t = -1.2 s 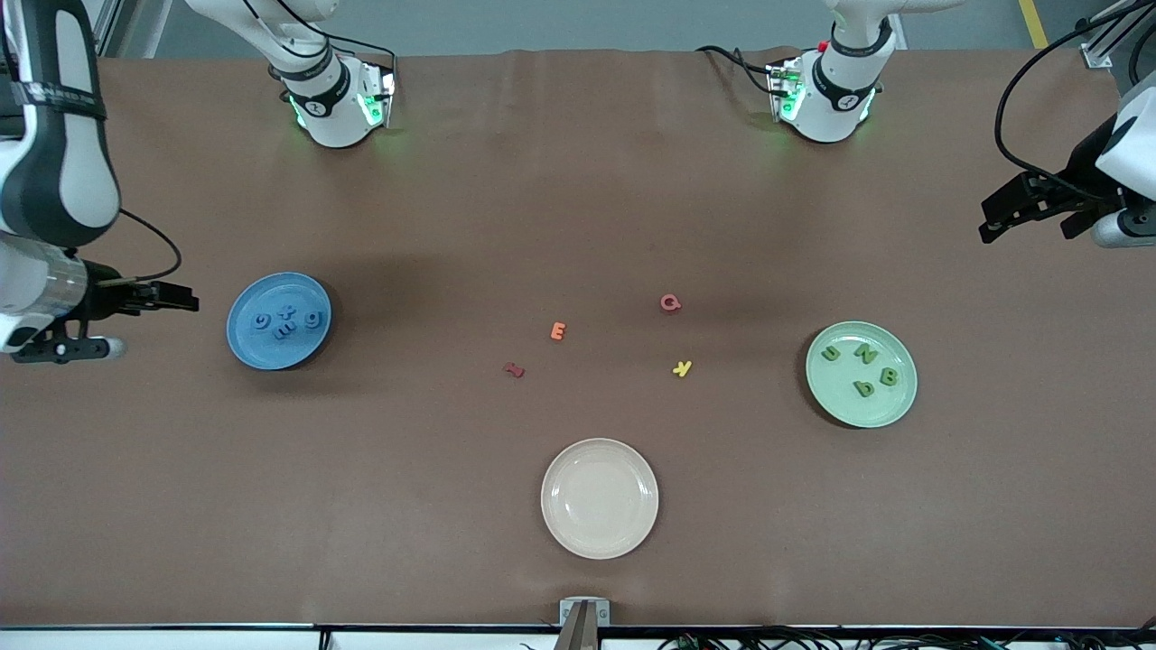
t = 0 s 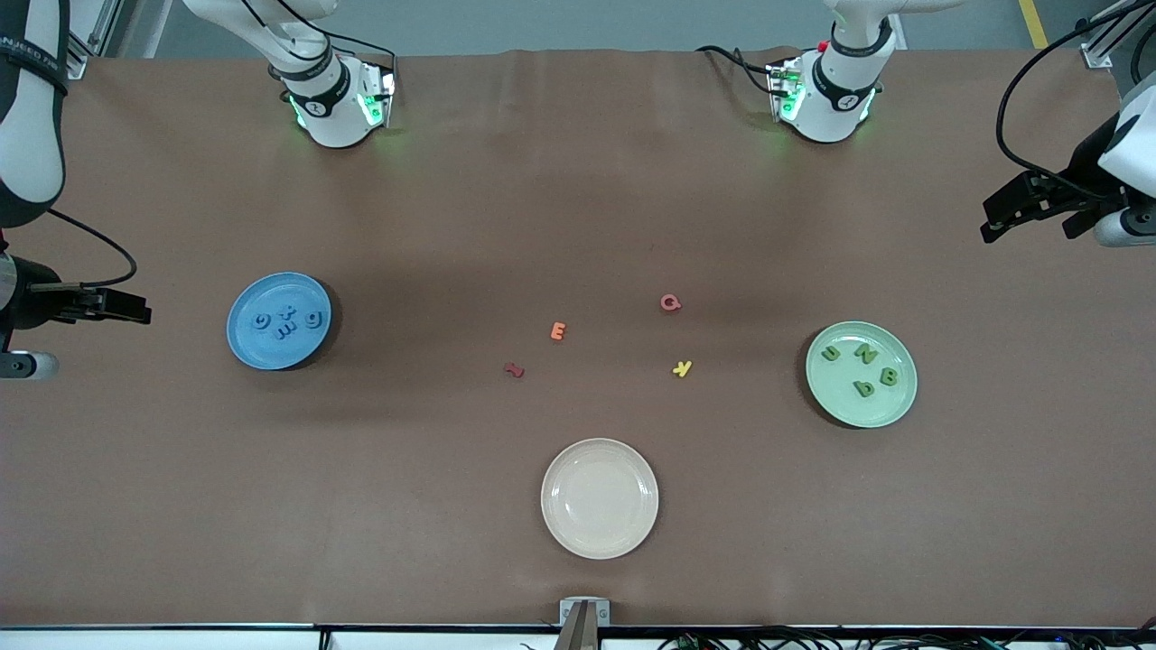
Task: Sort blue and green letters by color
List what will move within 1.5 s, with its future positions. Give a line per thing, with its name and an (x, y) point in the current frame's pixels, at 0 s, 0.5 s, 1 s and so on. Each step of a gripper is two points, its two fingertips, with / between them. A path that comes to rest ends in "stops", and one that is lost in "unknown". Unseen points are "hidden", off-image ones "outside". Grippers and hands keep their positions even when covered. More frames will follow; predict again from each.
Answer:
robot's right gripper: (79, 317)/(148, 317) (36, 307)/(102, 300) (58, 320)/(124, 307) (63, 297)/(127, 300)

